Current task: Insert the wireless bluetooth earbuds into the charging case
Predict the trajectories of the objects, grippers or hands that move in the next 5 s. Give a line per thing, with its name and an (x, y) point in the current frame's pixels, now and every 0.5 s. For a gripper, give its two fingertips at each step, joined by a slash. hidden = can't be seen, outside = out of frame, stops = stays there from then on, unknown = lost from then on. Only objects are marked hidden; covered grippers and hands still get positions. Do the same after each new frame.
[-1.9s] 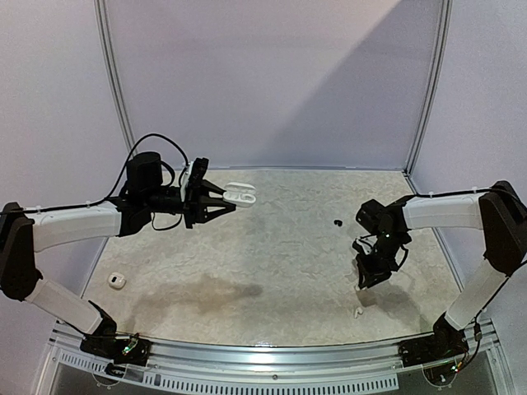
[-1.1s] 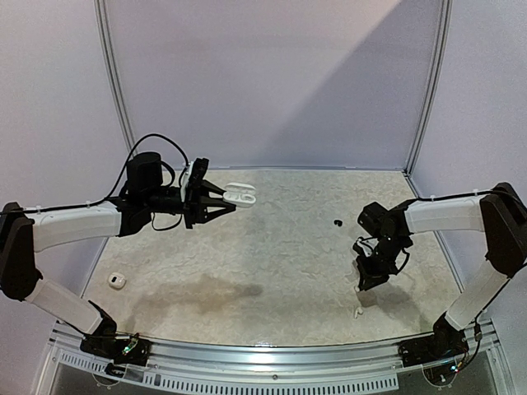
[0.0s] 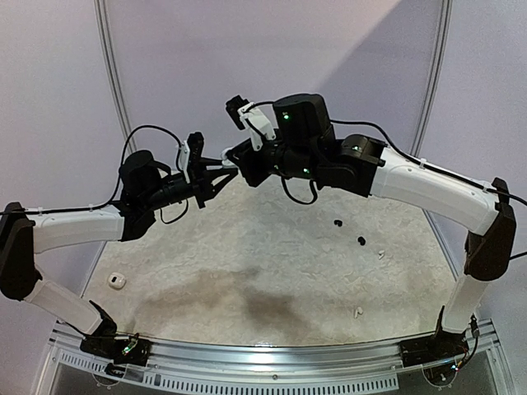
white charging case: (236, 160) (236, 160) (236, 160) (237, 165) (239, 168) (237, 168) (234, 168) (231, 172) (228, 178) stops
white earbud: (226, 154) (225, 157) (226, 159) (228, 163) (230, 165) (232, 161) (234, 155) hidden (323, 288) (320, 295) (316, 303)
robot's left gripper: (233, 165)/(236, 171) (232, 164)/(236, 170) (233, 164)/(236, 171) (233, 170)/(236, 176) (234, 173)/(237, 179) (233, 173)/(236, 179) (229, 173)/(234, 178) (227, 180)/(231, 185) (224, 186)/(228, 191) stops
robot's right gripper: (231, 154)/(234, 151) (228, 158)/(231, 155) (232, 157)/(235, 154) (232, 163)/(236, 160) (234, 168)/(239, 162) (233, 167)/(235, 165) (237, 157)/(240, 155) (318, 228)/(321, 227) (326, 286)/(329, 286) (317, 296)/(328, 295) (319, 310)/(332, 308)

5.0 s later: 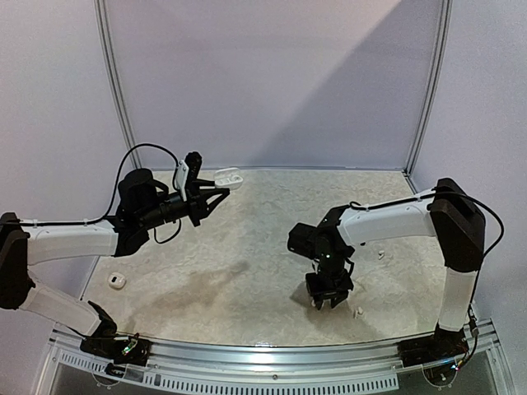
white earbud: (316, 303) hidden (319, 301) (319, 301) (319, 302) (319, 305) (319, 310) (319, 313) (318, 313) (305, 280) (259, 183)
robot's right gripper: (319, 309)/(332, 307) (318, 319)/(333, 316) (317, 282)/(325, 277) (318, 291)/(323, 284) (318, 298)/(323, 291) (318, 303)/(322, 297) (317, 309)/(322, 303) (318, 312)/(322, 307) (318, 313)/(319, 312) (309, 285)/(309, 285) (258, 167)/(258, 167)

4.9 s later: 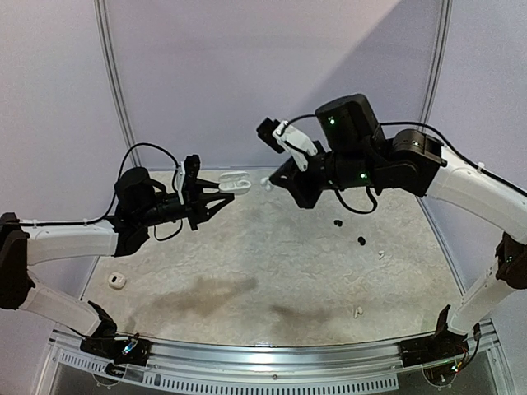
white charging case: (235, 184) (236, 191) (237, 193) (237, 193) (237, 193) (238, 194) (240, 197) (242, 199) (239, 195) (240, 188) (240, 188)
white earbud: (267, 183) (223, 184) (228, 190) hidden hidden hidden hidden hidden hidden (233, 188) (233, 188)
robot's left gripper: (230, 189)/(233, 196) (235, 195)/(235, 203) (235, 196)/(236, 204) (236, 197)/(237, 205) (236, 196)/(238, 202) (238, 198)/(239, 204) (238, 199)/(240, 206) (238, 203)/(240, 209) (238, 199)/(239, 206) (237, 192)/(239, 199) (237, 192)/(239, 199)
robot's right gripper: (272, 181)/(272, 181) (226, 179)/(226, 179) (232, 184)/(232, 184) (233, 187)/(233, 187) (233, 187)/(233, 187) (233, 192)/(234, 188) (234, 194)/(235, 189) (238, 202)/(239, 197) (240, 205)/(242, 200) (238, 187)/(241, 181) (237, 184)/(238, 182)

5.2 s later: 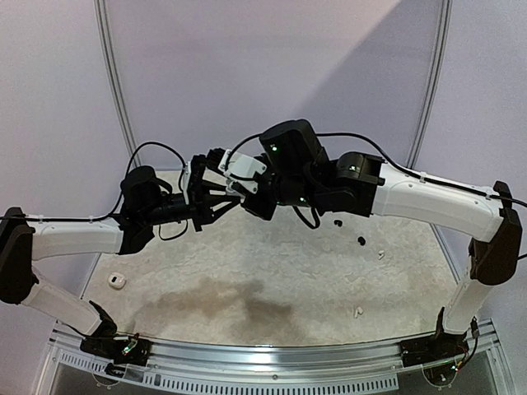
robot's right gripper: (235, 187)/(236, 184) (234, 190)/(235, 188) (232, 186)/(233, 184) (234, 178)/(235, 176) (232, 185)/(233, 184) (234, 190)/(234, 189) (236, 174)/(237, 171) (237, 172)/(242, 163) (234, 187)/(238, 179) stops

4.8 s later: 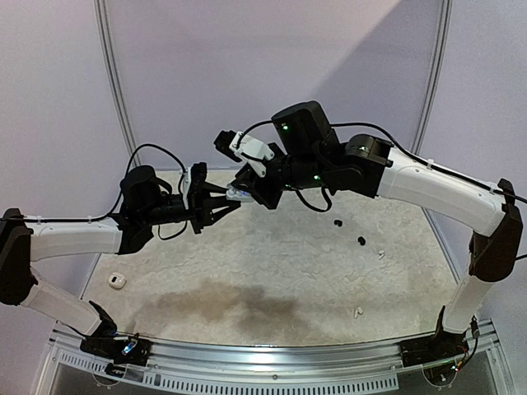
robot's right gripper: (235, 184)/(238, 178) (238, 186)/(241, 180) (238, 190)/(242, 184) (235, 190)/(239, 183) (234, 192)/(236, 188) (236, 193)/(236, 191) (236, 195)/(237, 194) (235, 217)/(235, 217) (237, 195)/(239, 190) (240, 188)/(243, 183) (238, 193)/(241, 188)

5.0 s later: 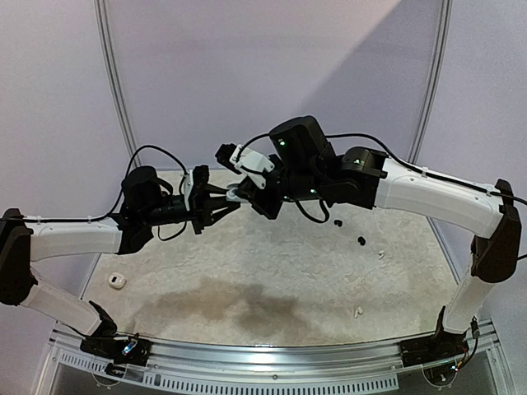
white charging case: (242, 193) (242, 194) (242, 194) (242, 193) (243, 198) (241, 202) (239, 200) (230, 205) (208, 200) (208, 215) (208, 216)
robot's left gripper: (238, 196)/(239, 204) (237, 197)/(239, 205) (237, 197)/(239, 205) (237, 195)/(239, 203) (238, 202)/(239, 211) (236, 202)/(238, 210) (235, 201)/(237, 207) (223, 207)/(227, 211) (201, 207)/(205, 205) (192, 220)/(210, 208) (161, 190)/(184, 197)
robot's right gripper: (238, 193)/(241, 188) (238, 197)/(240, 194) (238, 201)/(239, 198) (242, 205)/(244, 201) (242, 154)/(244, 152) (232, 194)/(234, 192) (298, 179)/(304, 176) (351, 219)/(367, 218) (345, 218)/(364, 217) (338, 212)/(357, 211) (329, 200)/(350, 198)

